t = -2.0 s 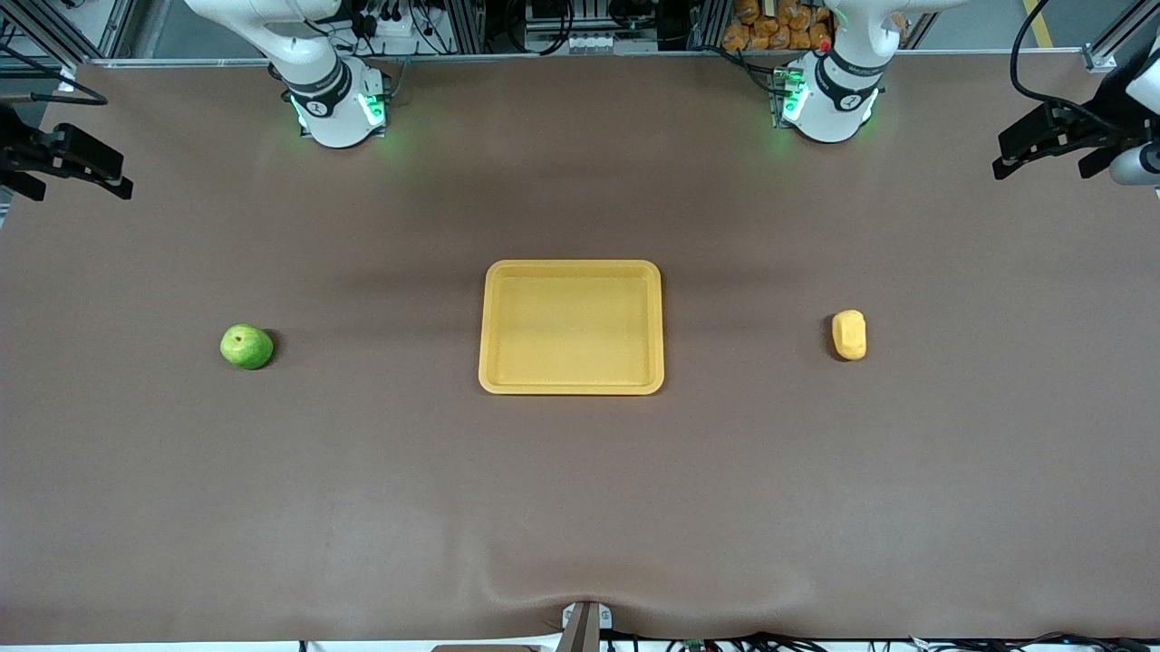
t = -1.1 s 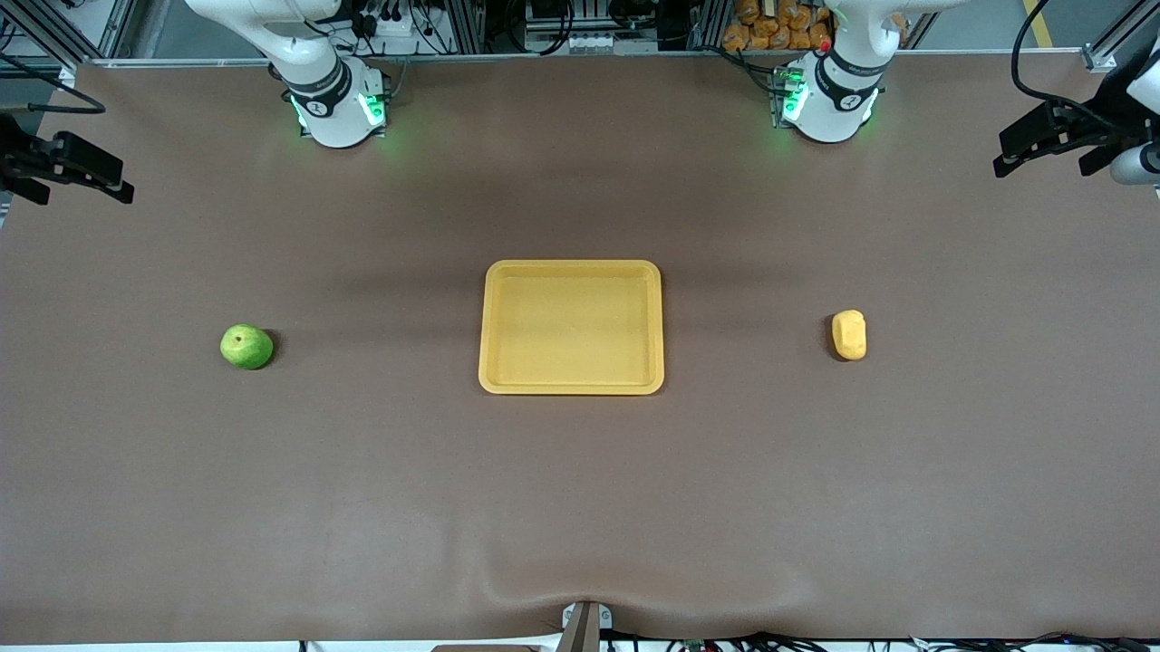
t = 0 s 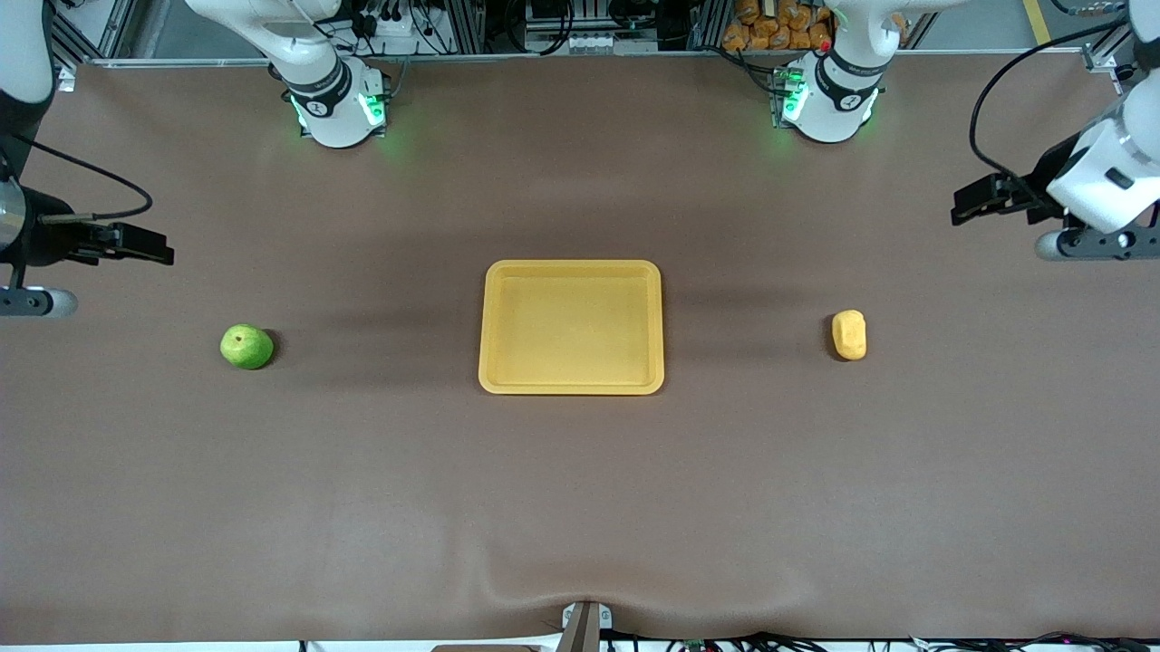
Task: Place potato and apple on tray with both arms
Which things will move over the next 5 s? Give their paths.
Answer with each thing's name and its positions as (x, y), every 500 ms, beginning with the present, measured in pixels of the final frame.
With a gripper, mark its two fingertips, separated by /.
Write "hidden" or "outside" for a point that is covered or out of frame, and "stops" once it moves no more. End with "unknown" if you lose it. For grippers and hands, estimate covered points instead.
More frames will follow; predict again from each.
yellow potato: (848, 335) (848, 335) (848, 335) (848, 335) (848, 335) (848, 335) (848, 335) (844, 336) (823, 338) (774, 337) (712, 332)
robot's left gripper: (959, 225)/(1030, 223) (926, 263)/(990, 261) (900, 285)/(960, 284) (874, 315)/(928, 313) (854, 332)/(904, 327) (841, 342)/(885, 339) (839, 346)/(871, 344) (840, 348)/(863, 345) (821, 351)/(844, 349) (766, 349)/(791, 346) (707, 341)/(732, 339)
robot's right gripper: (101, 258)/(170, 258) (125, 286)/(187, 288) (146, 319)/(204, 322) (158, 333)/(213, 337) (188, 364)/(240, 367) (188, 363)/(237, 365) (200, 356)/(247, 358) (212, 351)/(257, 354) (222, 348)/(265, 350) stops

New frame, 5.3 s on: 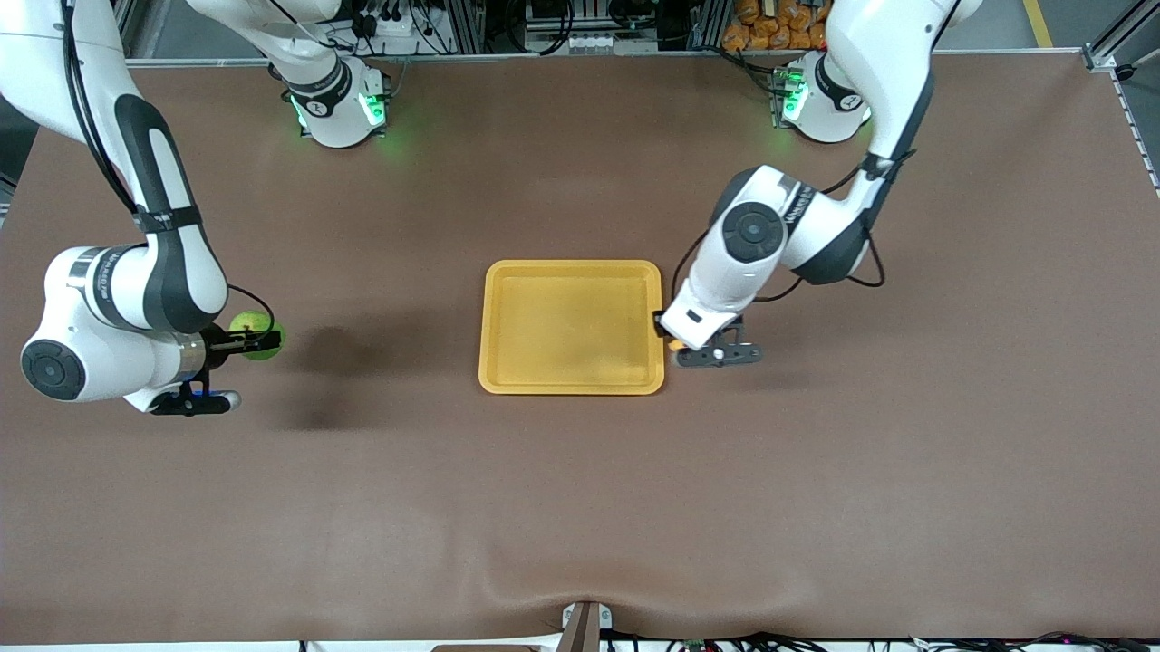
green apple: (256, 335) (266, 319) (287, 306) (342, 304) (403, 303) (452, 305) (499, 307) (520, 317) stops
yellow potato: (676, 330) hidden (631, 330) stops
robot's left gripper: (672, 341)/(697, 340) (626, 338)/(650, 337) (619, 335)/(643, 334) (621, 337)/(644, 335) (612, 342)/(659, 336) (656, 347)/(709, 333) (730, 326)/(787, 304) (799, 296)/(861, 270) (876, 269)/(946, 251) (946, 249)/(1022, 237) (978, 232)/(1057, 222)
robot's right gripper: (235, 338)/(276, 336) (244, 322)/(287, 319) (260, 308)/(305, 306) (327, 303)/(373, 304) (380, 300)/(425, 305) (444, 302)/(487, 311) (482, 303)/(522, 315) (507, 309)/(545, 321) (508, 312)/(545, 324) stops

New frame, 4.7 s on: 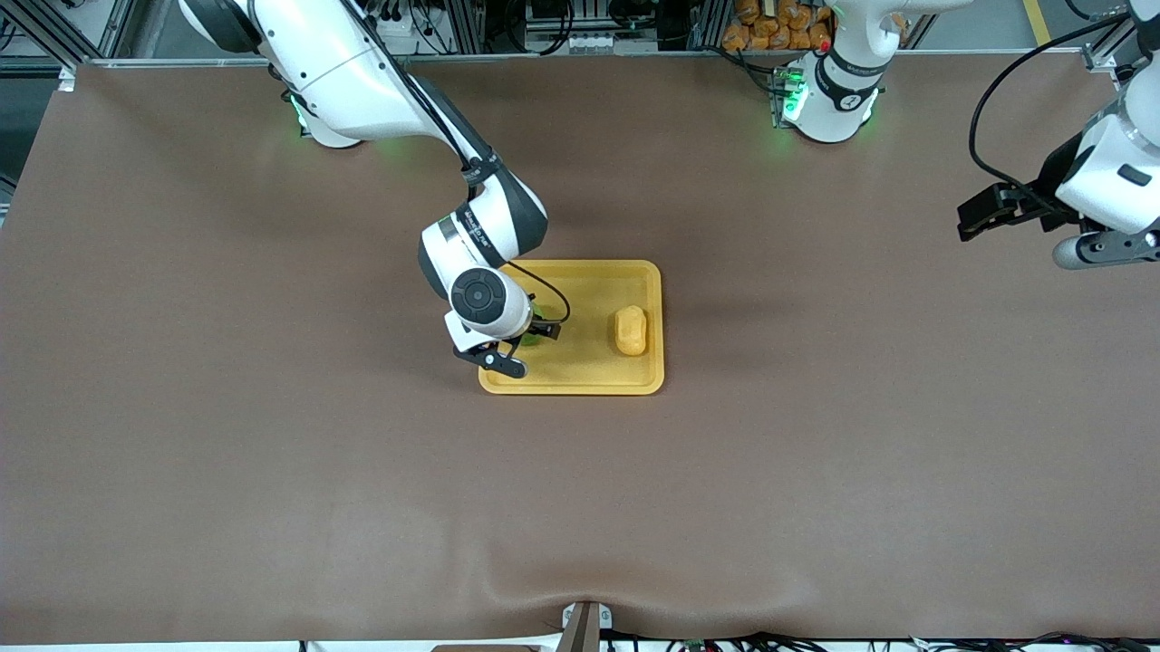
robot's left gripper: (969, 239)/(1047, 228) (988, 231)/(1067, 221) (994, 224)/(1075, 216) (1015, 203)/(1100, 197) (1007, 196)/(1091, 192) (1001, 189)/(1083, 185) (987, 185)/(1069, 177) (988, 184)/(1069, 176) (991, 173)/(1073, 165) stops
robot's right gripper: (502, 314)/(545, 330) (493, 311)/(539, 328) (471, 319)/(520, 339) (427, 318)/(480, 342) (356, 318)/(409, 348) (284, 321)/(340, 346) (216, 316)/(275, 334) (124, 273)/(188, 284) (105, 224)/(173, 232) (98, 200)/(169, 198) (77, 202)/(155, 201)

